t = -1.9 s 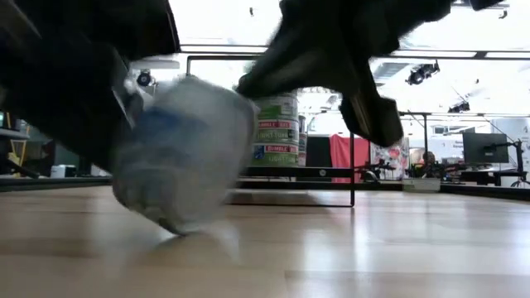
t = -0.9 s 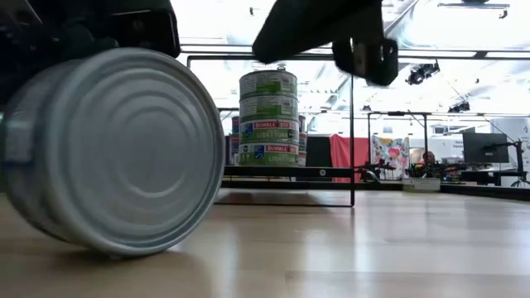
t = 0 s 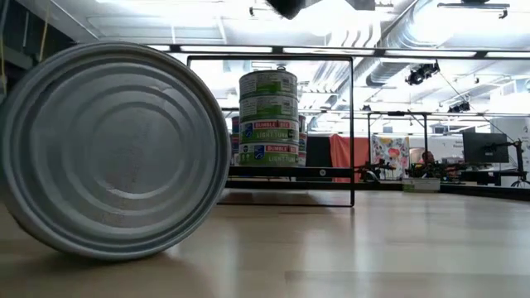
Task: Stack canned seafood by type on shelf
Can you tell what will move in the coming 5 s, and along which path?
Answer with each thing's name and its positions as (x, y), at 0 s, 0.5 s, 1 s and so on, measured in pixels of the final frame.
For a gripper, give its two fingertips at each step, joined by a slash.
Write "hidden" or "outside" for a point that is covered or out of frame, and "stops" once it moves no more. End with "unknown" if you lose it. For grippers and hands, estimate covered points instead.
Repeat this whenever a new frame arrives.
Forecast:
blue-label seafood can: (112, 151) (125, 152) (138, 153) (213, 137) hidden (452, 95) (325, 99) hidden hidden hidden hidden
robot's right gripper: outside outside/(136, 46) (185, 84)/(160, 112) (166, 120)/(160, 127) (528, 41)/(471, 68) (484, 80)/(482, 87) (339, 95)/(339, 93) (293, 98)/(289, 92) (273, 116)/(270, 108) (282, 125)/(277, 116) (283, 126)/(279, 117)

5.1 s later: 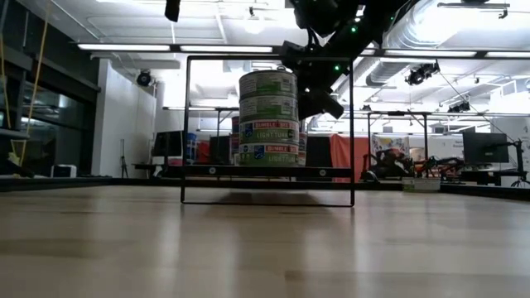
green-label tuna can: (422, 185) (422, 185) (422, 185) (422, 185) (422, 185) (422, 185) (422, 185) (422, 185) (419, 186) (440, 189) (474, 197)
robot's right gripper: (283, 126)/(279, 118) (287, 131)/(279, 119) (288, 121)/(279, 107) (313, 100)/(311, 97) (365, 135)/(372, 129) (403, 157)/(405, 157) (410, 172)/(410, 172) (411, 178)/(411, 178) (409, 183)/(409, 183) (431, 185)/(431, 185) (482, 191)/(482, 191)

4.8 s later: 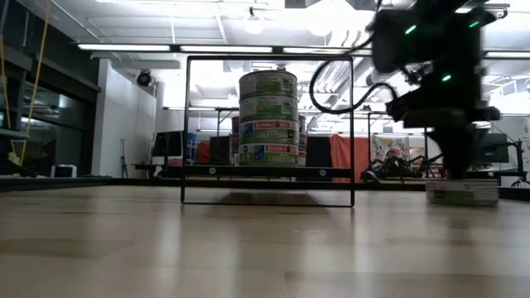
green-label tuna can: (462, 192) (497, 208) (445, 222) (282, 226) (269, 224) (247, 217) (229, 182) (213, 140) (235, 145) (263, 157) (290, 196)
robot's left gripper: outside outside outside outside (82, 86)/(82, 86) (161, 192)/(161, 192) (146, 243)/(146, 243) (149, 242)/(149, 242) (159, 231)/(159, 231) (206, 199)/(206, 199) (202, 212)/(202, 212)
robot's right gripper: (458, 188)/(458, 188) outside outside (196, 8)/(196, 8) (468, 212)/(468, 212) (337, 231)/(337, 231) (328, 177)/(328, 177) (301, 109)/(301, 109) (262, 65)/(262, 65) (176, 38)/(176, 38) (239, 50)/(239, 50)

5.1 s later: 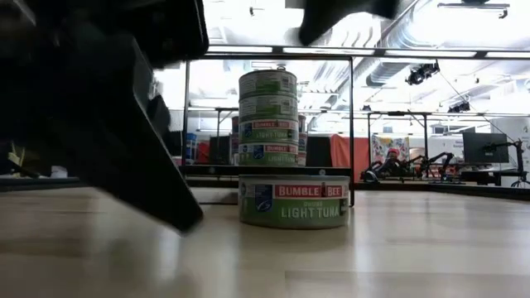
green-label tuna can: (294, 202) (294, 202) (294, 202) (294, 202) (271, 203) (250, 202) (242, 202) (244, 202) (242, 197) (242, 170) (253, 134)
robot's left gripper: (196, 211)/(196, 211) (249, 57)/(249, 57) (254, 151)/(254, 151) (241, 151)/(241, 151) (235, 180)/(235, 180) (222, 187)/(222, 187) (171, 145)/(171, 145) (166, 170)/(166, 170) (174, 207)/(174, 207) (198, 202)/(198, 202) (228, 196)/(228, 196)
robot's right gripper: (276, 47)/(276, 47) (423, 163)/(423, 163) (364, 196)/(364, 196) (348, 198)/(348, 198) (318, 180)/(318, 180) (314, 177)/(314, 177) (317, 179)/(317, 179) (302, 207)/(302, 207) (295, 200)/(295, 200) (288, 144)/(288, 144) (260, 89)/(260, 89)

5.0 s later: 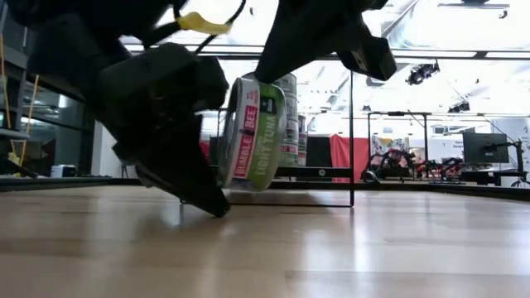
green-label tuna can: (253, 134) (350, 167) stops
robot's left gripper: (228, 196)/(228, 196) (290, 209)/(290, 208) (224, 178)/(224, 178) outside outside outside outside outside outside outside outside
robot's right gripper: (260, 89)/(260, 89) (271, 104)/(271, 104) (327, 30)/(327, 30) outside outside (299, 44)/(353, 52) (310, 57)/(376, 65) (303, 79)/(405, 87) (315, 84)/(418, 86) (305, 95)/(404, 96) (296, 150)/(402, 145)

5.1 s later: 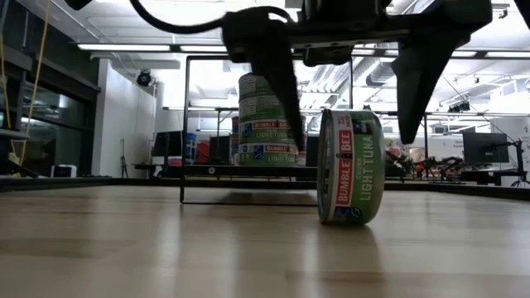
green-label tuna can: (351, 167) (351, 167) (344, 166) (341, 168) (351, 166) (470, 103) (425, 88) (328, 44) (274, 35) (264, 58) (264, 59)
robot's right gripper: (304, 150)/(407, 143) (324, 151)/(392, 144) (324, 185)/(391, 180) (313, 144)/(368, 143) (334, 146)/(363, 144) (478, 51)/(511, 47) (438, 75)/(456, 81) (337, 25)/(340, 40) (283, 27)/(289, 44) (272, 52)/(280, 69) (273, 53)/(281, 69)

